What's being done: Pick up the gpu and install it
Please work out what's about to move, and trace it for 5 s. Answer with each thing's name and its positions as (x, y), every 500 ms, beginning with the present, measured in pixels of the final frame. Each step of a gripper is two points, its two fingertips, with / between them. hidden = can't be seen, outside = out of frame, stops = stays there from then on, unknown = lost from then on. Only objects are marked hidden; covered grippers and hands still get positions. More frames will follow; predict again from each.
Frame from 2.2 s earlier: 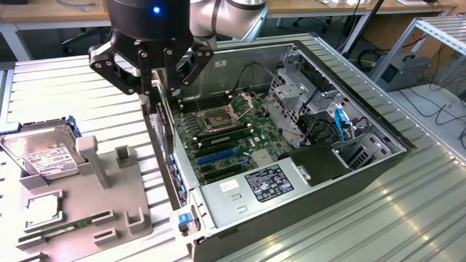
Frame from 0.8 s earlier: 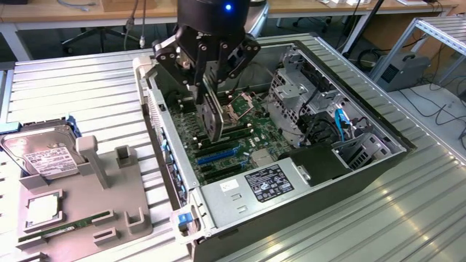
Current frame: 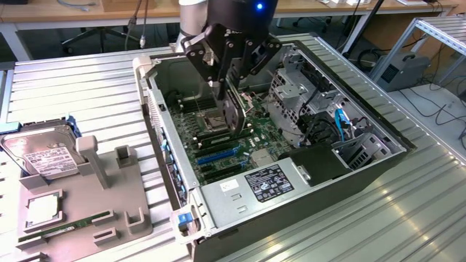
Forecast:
green graphics card: (230, 102) (247, 97) (263, 92) (278, 88) (289, 84) (297, 81) (298, 81) (300, 80) (301, 79) stops
gripper: (231, 91)/(220, 93) (245, 88)/(235, 90) (265, 84)/(256, 86) (281, 81)/(272, 83) (295, 78)/(287, 80) (305, 76)/(297, 77) (306, 76)/(298, 77) (307, 76)/(299, 77) (310, 74)/(302, 75) stops

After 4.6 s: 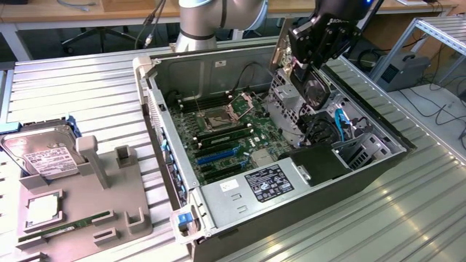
green graphics card: (304, 77) (303, 77) (303, 76) (302, 75) (301, 74) (300, 73) (300, 72) (299, 71) (298, 71) stops

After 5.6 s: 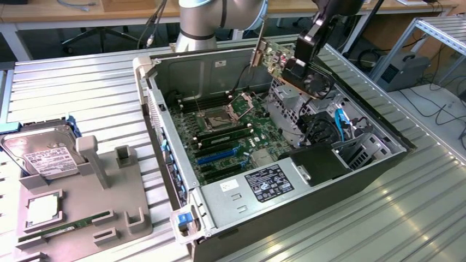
green graphics card: (293, 70) (292, 70) (291, 71) (290, 72) (289, 73) (288, 74) (288, 74) (288, 74) stops

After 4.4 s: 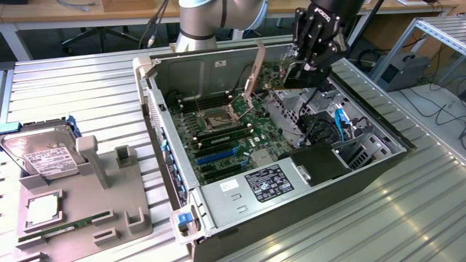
green graphics card: (286, 76) (286, 77) (283, 79) (279, 82) (274, 85) (270, 89) (267, 92) (263, 97) (259, 100) (254, 104) (250, 108)
gripper: (298, 67)/(302, 73) (298, 68)/(302, 74) (296, 69)/(300, 75) (291, 72)/(295, 78) (286, 75)/(291, 82) (282, 78)/(287, 85) (279, 81)/(284, 87) (274, 86)/(279, 92) (270, 89)/(275, 95) (264, 93)/(269, 99) (258, 97)/(262, 103)

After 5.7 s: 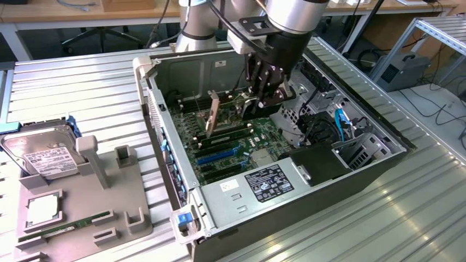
green graphics card: (243, 114) (240, 117) (232, 126) (225, 135) (220, 141) (218, 143) (216, 143) stops
gripper: (253, 101)/(257, 108) (251, 105)/(255, 111) (245, 113)/(249, 119) (232, 125)/(236, 132) (227, 133)/(230, 140) (226, 133)/(230, 139) (226, 133)/(229, 139) (224, 133)/(227, 140) stops

